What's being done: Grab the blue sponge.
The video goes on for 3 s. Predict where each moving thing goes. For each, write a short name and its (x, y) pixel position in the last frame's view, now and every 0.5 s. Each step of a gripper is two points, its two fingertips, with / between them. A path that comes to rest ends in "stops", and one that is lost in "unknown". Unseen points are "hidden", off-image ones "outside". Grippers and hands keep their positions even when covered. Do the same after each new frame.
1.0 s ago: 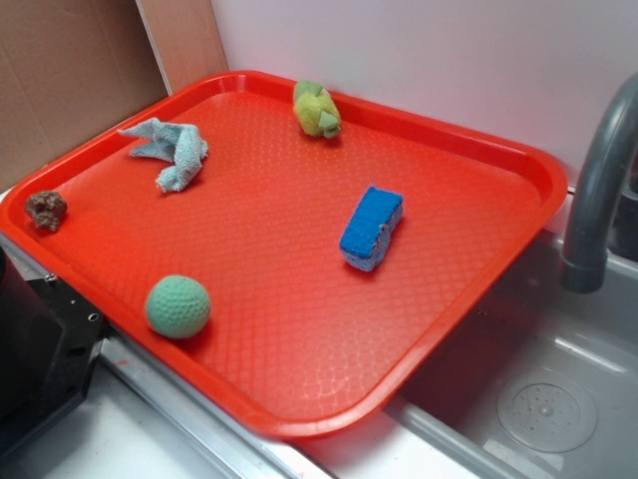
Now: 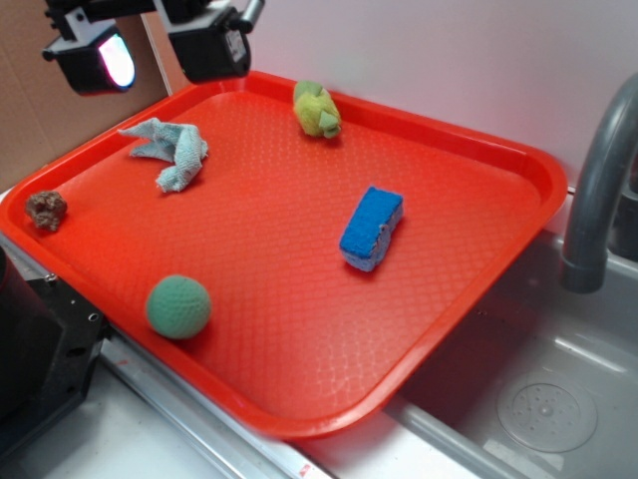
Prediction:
blue sponge: (372, 228) (372, 228) (372, 228) (371, 226) (369, 220) (276, 116) (171, 78)
robot's right gripper: (132, 93)/(222, 79) (136, 94)/(226, 80) (296, 173)/(384, 179) (349, 223)/(429, 231) (362, 218)/(419, 227) (279, 107)/(342, 111) (184, 80)/(247, 82)

